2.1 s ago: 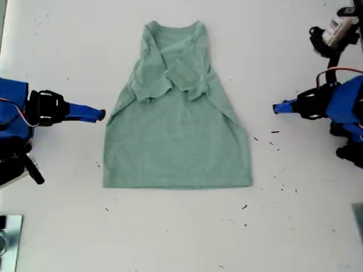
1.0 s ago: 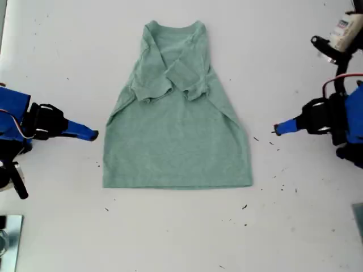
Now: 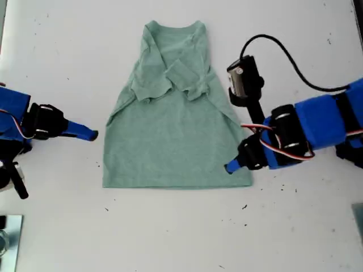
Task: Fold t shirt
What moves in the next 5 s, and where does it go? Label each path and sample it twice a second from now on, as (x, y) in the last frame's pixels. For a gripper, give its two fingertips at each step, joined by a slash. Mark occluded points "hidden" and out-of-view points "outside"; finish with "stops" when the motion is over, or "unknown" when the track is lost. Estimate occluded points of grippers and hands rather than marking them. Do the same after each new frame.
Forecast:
green t-shirt: (176, 119) (181, 120) (186, 121) (191, 122) (190, 122) (189, 122) (188, 122) (188, 122) (188, 122) (187, 121) (175, 122)
robot's left gripper: (96, 139)/(96, 139) (96, 139)/(96, 139) (96, 139)/(96, 139) (96, 139)/(96, 139) (96, 139)/(96, 139) (96, 139)/(97, 139) (95, 141)/(95, 141) (116, 173)/(116, 173) (140, 183)/(155, 188) (140, 179)/(153, 182) (128, 172)/(128, 172)
robot's right gripper: (257, 152)/(233, 162) (253, 158)/(249, 160) (270, 153)/(270, 153) (236, 158)/(236, 158) (223, 167)/(206, 178) (271, 134)/(261, 139) (291, 126)/(291, 126) (288, 124)/(288, 124) (288, 124)/(288, 124) (287, 124)/(287, 124) (284, 124)/(284, 124)

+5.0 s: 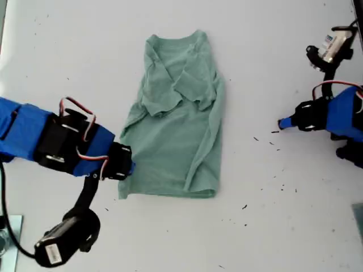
green t-shirt: (175, 122) (178, 118) (180, 115) (180, 114) (180, 114) (180, 114) (180, 114) (180, 119) (176, 145) (172, 150) (169, 121)
robot's left gripper: (128, 172)/(128, 172) (172, 171)/(173, 171) (186, 166)/(199, 173) (123, 138)/(131, 138) (103, 140)/(104, 140) (150, 169)/(169, 175) (157, 173)/(175, 180) (166, 178)/(167, 178) (162, 230)/(162, 230) (165, 201)/(165, 202) (159, 114)/(169, 115)
robot's right gripper: (284, 124)/(284, 124) (284, 124)/(284, 124) (284, 124)/(284, 124) (284, 124)/(284, 124) (285, 127)/(284, 127) (248, 149)/(223, 158) (220, 166)/(198, 176) (208, 176)/(206, 176) (214, 206)/(213, 207) (196, 157)/(195, 158) (186, 94)/(173, 102)

